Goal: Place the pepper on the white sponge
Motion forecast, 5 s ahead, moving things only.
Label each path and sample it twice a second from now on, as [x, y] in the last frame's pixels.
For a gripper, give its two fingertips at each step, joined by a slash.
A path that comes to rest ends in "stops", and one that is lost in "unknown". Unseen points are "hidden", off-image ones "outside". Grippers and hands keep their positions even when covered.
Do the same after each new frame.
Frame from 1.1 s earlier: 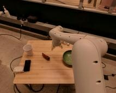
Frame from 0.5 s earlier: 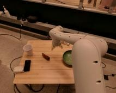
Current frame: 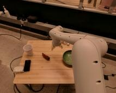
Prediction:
robot's right gripper: [62, 49]/[52, 51] [62, 49]/[52, 51] [62, 49]/[52, 51] [62, 49]/[52, 51] [58, 50]/[49, 53] [54, 51]/[47, 57] [52, 51]/[46, 57] [49, 52]/[44, 59] [48, 55]/[44, 60] [47, 55]/[44, 60] [46, 58]/[44, 59]

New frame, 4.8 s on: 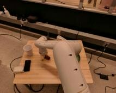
dark red chili pepper: [46, 57] [45, 56] [36, 54] [26, 54] [23, 56] [20, 60] [17, 63] [17, 66] [18, 67] [17, 68] [16, 69]
robot's right gripper: [46, 57]/[44, 60] [44, 57]/[44, 58] [36, 56]/[35, 56] [26, 57]/[26, 57] [23, 58]/[23, 59] [16, 63]/[16, 63] [16, 66]/[16, 66] [17, 68]/[17, 69] [17, 69]/[17, 71] [17, 67]/[15, 75] [17, 66]/[15, 75]

